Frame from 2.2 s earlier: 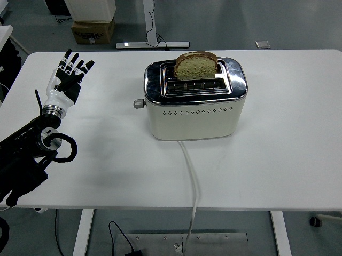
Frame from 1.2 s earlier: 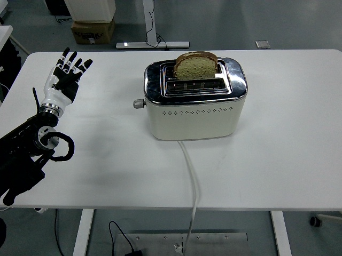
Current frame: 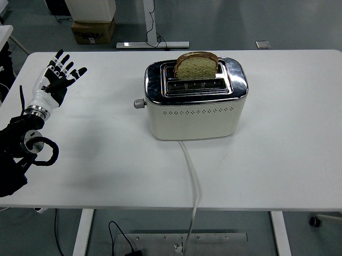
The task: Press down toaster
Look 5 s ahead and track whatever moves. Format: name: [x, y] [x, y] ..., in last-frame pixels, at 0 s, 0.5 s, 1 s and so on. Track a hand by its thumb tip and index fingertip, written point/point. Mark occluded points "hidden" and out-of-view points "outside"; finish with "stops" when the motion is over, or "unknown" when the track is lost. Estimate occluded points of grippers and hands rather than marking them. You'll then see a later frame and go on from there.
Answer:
left robot hand: [75, 80]/[86, 69] [86, 81]/[76, 76] [81, 94]/[72, 76] [79, 112]/[76, 79] [82, 127]/[89, 86] [89, 139]/[106, 92] [95, 142]/[113, 96] [103, 145]/[122, 99] [104, 146]/[123, 100] [110, 147]/[128, 101] [115, 148]/[133, 102]

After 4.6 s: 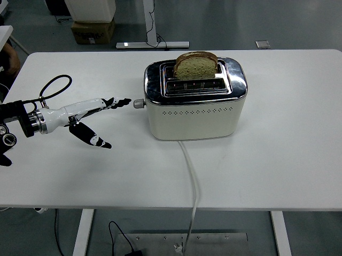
silver toaster lever: [139, 103] [139, 103] [139, 104] [140, 108] [140, 111] [141, 113] [141, 112] [139, 104] stops
slice of bread: [196, 70] [196, 70] [196, 70] [195, 73] [195, 77] [195, 79] [196, 77] [197, 73] stops
left robot hand: [111, 147]/[129, 101] [116, 148]/[134, 103] [117, 148]/[136, 103] [118, 152]/[136, 107] [121, 154]/[137, 111] [121, 156]/[137, 114] [120, 159]/[135, 118] [118, 152]/[130, 111] [104, 127]/[105, 94] [84, 100]/[81, 82] [71, 78]/[67, 72]

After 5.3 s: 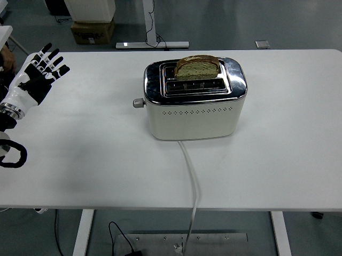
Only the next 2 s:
left robot hand: [69, 68]/[65, 67] [55, 74]/[66, 61] [63, 73]/[73, 60] [68, 66]/[77, 53] [71, 65]/[80, 52]

